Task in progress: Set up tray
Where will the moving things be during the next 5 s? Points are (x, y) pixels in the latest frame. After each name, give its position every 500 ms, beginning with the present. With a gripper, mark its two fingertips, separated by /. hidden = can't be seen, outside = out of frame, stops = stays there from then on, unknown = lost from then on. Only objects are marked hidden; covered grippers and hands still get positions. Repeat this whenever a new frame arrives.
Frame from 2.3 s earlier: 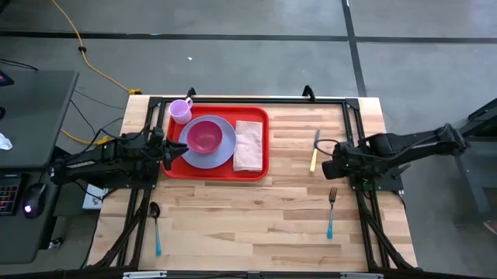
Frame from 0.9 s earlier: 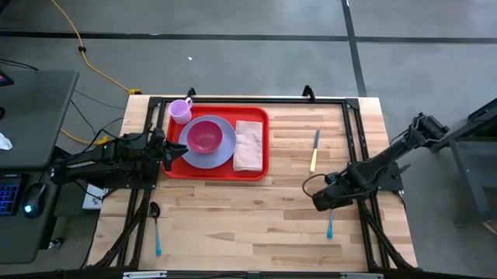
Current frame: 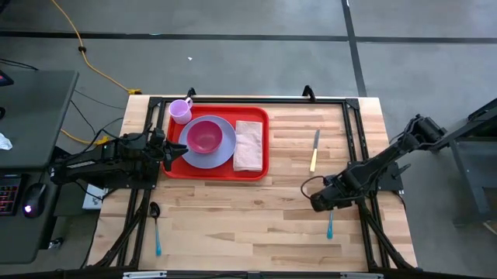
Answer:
fork with teal handle: (332, 212) (332, 212) (332, 212) (332, 212) (331, 212) (324, 212) (315, 208) (304, 195) (294, 183) (283, 170) (267, 160)
robot's right gripper: (328, 210)/(335, 209) (327, 210)/(334, 209) (327, 209)/(333, 208) (328, 209)/(330, 208) (328, 207)/(328, 207) (321, 207)/(321, 207) (313, 206)/(313, 206) (301, 190)/(301, 190) (291, 178)/(291, 178) (280, 166)/(280, 166) (265, 153)/(265, 153)

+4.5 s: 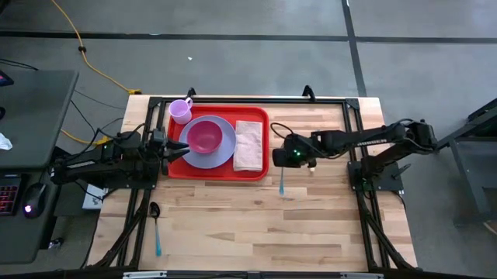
fork with teal handle: (283, 170) (267, 160) (255, 148) (250, 143) stops
robot's left gripper: (188, 146)/(189, 151) (193, 149)/(194, 154) (195, 151)/(196, 157) (195, 152)/(196, 157) (195, 152)/(196, 158) (195, 153)/(196, 158) stops
robot's right gripper: (280, 166)/(280, 166) (265, 153)/(265, 153) (247, 137)/(247, 137) (248, 138)/(248, 138) (248, 142)/(248, 142) (249, 141)/(249, 141) (249, 140)/(249, 140) (250, 140)/(250, 140) (250, 140)/(250, 140) (248, 140)/(252, 140) (246, 142)/(251, 142)

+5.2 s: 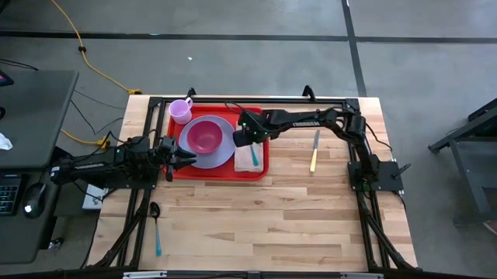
robot's right gripper: (246, 141)/(250, 140) (245, 146)/(248, 145) (246, 145)/(249, 145) (249, 149)/(252, 148) (250, 150)/(253, 149) (248, 146)/(252, 145) (249, 141)/(253, 140) (251, 156)/(255, 154) (254, 160)/(258, 159) stops

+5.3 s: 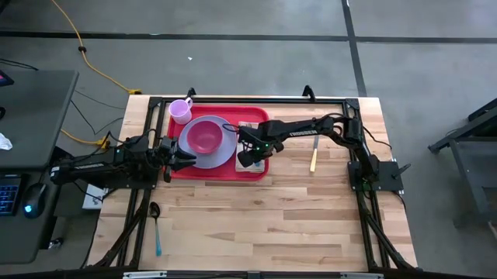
robot's right gripper: (254, 161)/(257, 160) (254, 160)/(257, 159) (254, 160)/(257, 159) (254, 163)/(257, 161) (251, 164)/(254, 163) (247, 163)/(250, 161) (242, 162)/(245, 160) (242, 163)/(245, 161) (248, 158)/(251, 156) (249, 157)/(252, 155) (251, 163)/(254, 161)

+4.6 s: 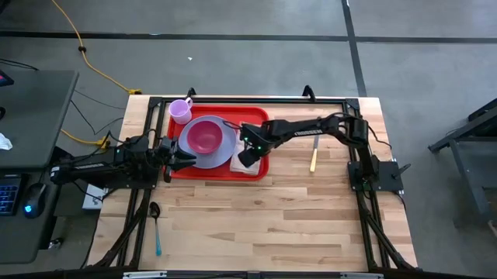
robot's right gripper: (251, 158)/(254, 156) (253, 163)/(255, 162) (255, 162)/(257, 160) (256, 158)/(258, 156) (256, 156)/(259, 154) (257, 155)/(259, 153) (255, 143)/(258, 141) (254, 150)/(257, 148) (253, 158)/(256, 156) stops

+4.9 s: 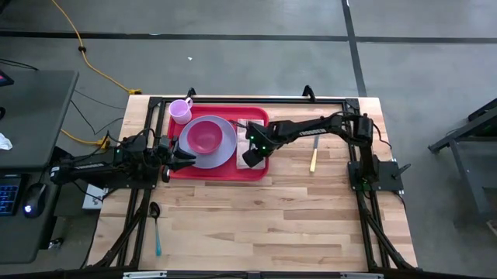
robot's left gripper: (195, 158)/(194, 163) (195, 158)/(194, 163) (195, 159)/(194, 162) (194, 165)/(192, 167) (191, 155)/(190, 158) (203, 155)/(204, 157) (202, 162)/(203, 165) (184, 196)/(188, 198) (167, 216)/(173, 217) (153, 225)/(160, 226) (151, 228)/(158, 230)
robot's right gripper: (253, 159)/(256, 157) (256, 148)/(259, 146) (273, 141)/(276, 139) (293, 139)/(297, 137) (307, 137)/(311, 135) (328, 124)/(332, 122) (335, 132)/(338, 130) (328, 138)/(331, 137) (329, 139)/(331, 137) stops

